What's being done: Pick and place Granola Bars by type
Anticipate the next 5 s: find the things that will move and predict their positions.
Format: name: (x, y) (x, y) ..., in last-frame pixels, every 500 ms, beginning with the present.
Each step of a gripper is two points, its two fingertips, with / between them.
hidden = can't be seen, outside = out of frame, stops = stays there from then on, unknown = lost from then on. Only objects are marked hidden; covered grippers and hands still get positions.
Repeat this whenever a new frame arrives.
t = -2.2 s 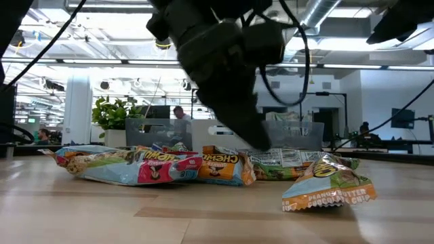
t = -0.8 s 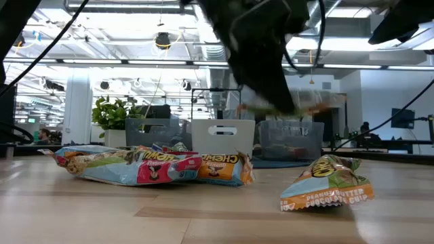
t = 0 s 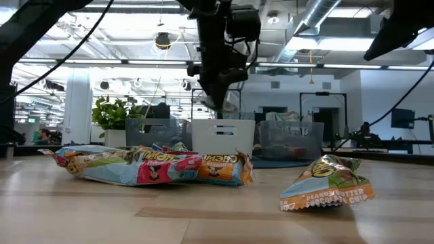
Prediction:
orange Chewy granola bar: (327, 182) (327, 182) (327, 182) (327, 182) (324, 181) (321, 177) (330, 175) (345, 173) (337, 159) (300, 106) (256, 56)
robot's left gripper: (216, 107)/(219, 108) (214, 105)/(219, 107) (209, 50)/(212, 51) (173, 22)/(173, 23) (165, 19)/(165, 19) (152, 31)/(151, 33) (147, 38)/(146, 42) (146, 37)/(145, 40) (148, 35)/(147, 39) stops
robot's right gripper: (368, 54)/(365, 59) (361, 63)/(356, 65) (336, 17)/(324, 27) (357, 73)/(324, 89) (363, 149)/(305, 155) (341, 169)/(317, 170) (311, 109)/(302, 113) (350, 198)/(317, 195) (330, 186)/(327, 186) (278, 99)/(277, 100) (241, 44)/(241, 45)

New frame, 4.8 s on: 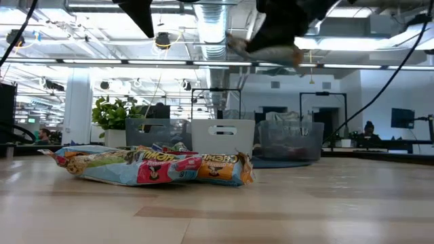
orange Chewy granola bar: (264, 52) (243, 64) (227, 100) (221, 113) hidden hidden hidden hidden hidden hidden hidden
robot's left gripper: (150, 33)/(150, 38) (151, 32)/(151, 36) (151, 32)/(152, 36) (151, 31)/(153, 36) (153, 32)/(154, 36) (167, 42)/(166, 40) (164, 86)/(165, 81) (154, 121)/(155, 118) (138, 134)/(140, 133) (130, 163)/(131, 164) (127, 163)/(128, 164)
robot's right gripper: (248, 53)/(248, 55) (227, 60)/(228, 61) (220, 98)/(222, 100) (219, 92)/(226, 101) (223, 51)/(229, 62) (268, 30)/(268, 40) (316, 27)/(313, 33) (342, 29)/(339, 36) (346, 37)/(342, 43) stops

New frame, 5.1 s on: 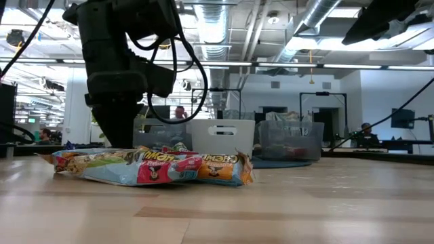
blue Chewy granola bar: (115, 155) (124, 147) (155, 96) (168, 93) (167, 109) hidden hidden hidden hidden hidden hidden
robot's left gripper: (127, 163)/(128, 164) (139, 156)/(140, 156) (162, 104)/(163, 104) (170, 93)/(172, 93) (171, 107)/(174, 107) (172, 101)/(180, 102) (163, 29)/(164, 23) (116, 7)/outside (90, 41)/(85, 34) (87, 46)/(81, 39) (88, 46)/(83, 40)
robot's right gripper: (347, 38)/(343, 44) (347, 38)/(343, 44) (345, 39)/(342, 44) (343, 39)/(340, 44) (343, 39)/(340, 44) (338, 32)/(336, 38) (281, 28)/(283, 36) (203, 33)/(206, 46) (178, 97)/(189, 107) (168, 114)/(183, 126) (173, 120)/(199, 137)

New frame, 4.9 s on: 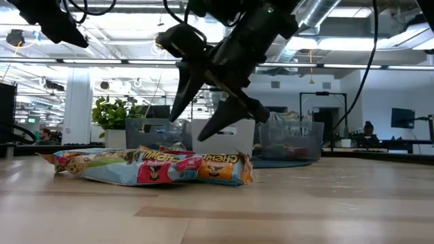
red Chewy granola bar: (173, 158) (173, 158) (173, 158) (173, 158) (173, 158) (172, 157) (173, 156) (173, 157) (165, 145) (185, 83) (271, 64)
orange Chewy granola bar: (97, 161) (97, 161) (97, 161) (97, 161) (97, 161) (97, 161) (66, 161) (45, 161) stops
robot's left gripper: (88, 46)/(83, 40) (88, 46)/(83, 40) (89, 46)/(84, 40) (89, 46)/(84, 40) (89, 46)/(85, 40) (89, 46)/(85, 40) (89, 46)/(85, 40) (89, 46)/(85, 40) (89, 47)/(85, 40) (90, 46)/(87, 40) (95, 46)/(95, 40)
robot's right gripper: (174, 120)/(199, 137) (172, 144)/(199, 159) (173, 143)/(200, 157) (173, 142)/(198, 155) (172, 140)/(194, 152) (174, 141)/(194, 152) (164, 161)/(186, 173) (173, 168)/(183, 173) (169, 157)/(174, 160) (178, 89)/(181, 92) (270, 67)/(272, 68)

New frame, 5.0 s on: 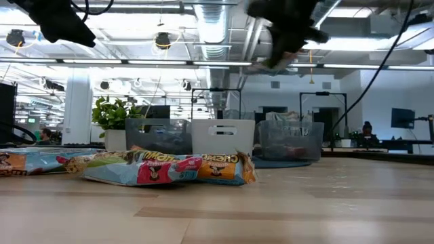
red Chewy granola bar: (271, 64) (292, 87) (292, 109) (292, 131) (292, 138) stops
orange Chewy granola bar: (45, 161) (45, 161) (45, 161) (45, 161) (45, 161) (45, 161) (45, 161) (45, 161) (45, 161) (46, 161) (56, 153)
robot's left gripper: (95, 46)/(95, 40) (104, 43)/(106, 37) (109, 49)/(112, 43) (113, 52)/(117, 47) (98, 57)/(97, 47) (99, 59)/(96, 46) (74, 105)/(63, 95) (71, 130)/(64, 123) (71, 143)/(63, 139) (53, 180)/(44, 181) (58, 175)/(53, 176)
robot's right gripper: (270, 67)/(272, 68) (292, 90)/(294, 89) (294, 121)/(296, 120) (289, 121)/(295, 117) (270, 89)/(280, 84) (264, 38)/(269, 42) (257, 2)/(256, 13) (290, 3)/(289, 21) (313, 6)/(309, 25) (315, 15)/(311, 33) (313, 19)/(310, 36)

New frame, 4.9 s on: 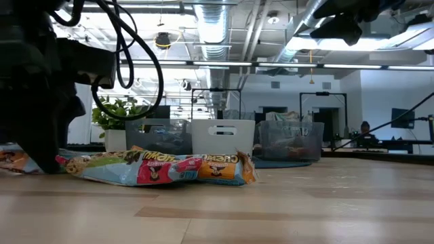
orange Chewy granola bar: (46, 160) (95, 124) (158, 91) (208, 89) (213, 100) (221, 124) hidden hidden hidden hidden hidden
robot's left gripper: (58, 175)/(51, 176) (77, 158)/(76, 156) (176, 87)/(179, 83) (215, 87)/(218, 84) (219, 98)/(222, 95) (218, 101)/(227, 91) (226, 70)/(230, 55) (168, 57)/(165, 41) (124, 65)/(114, 51) (122, 75)/(117, 65) (81, 96)/(67, 91)
robot's right gripper: (313, 18)/(310, 35) (305, 27)/(304, 44) (293, 28)/(291, 44) (291, 28)/(290, 44) (291, 27)/(291, 45) (288, 28)/(289, 46) (280, 59)/(283, 76) (263, 45)/(266, 67) (263, 39)/(266, 60) (273, 17)/(266, 51) (211, 14)/(214, 55)

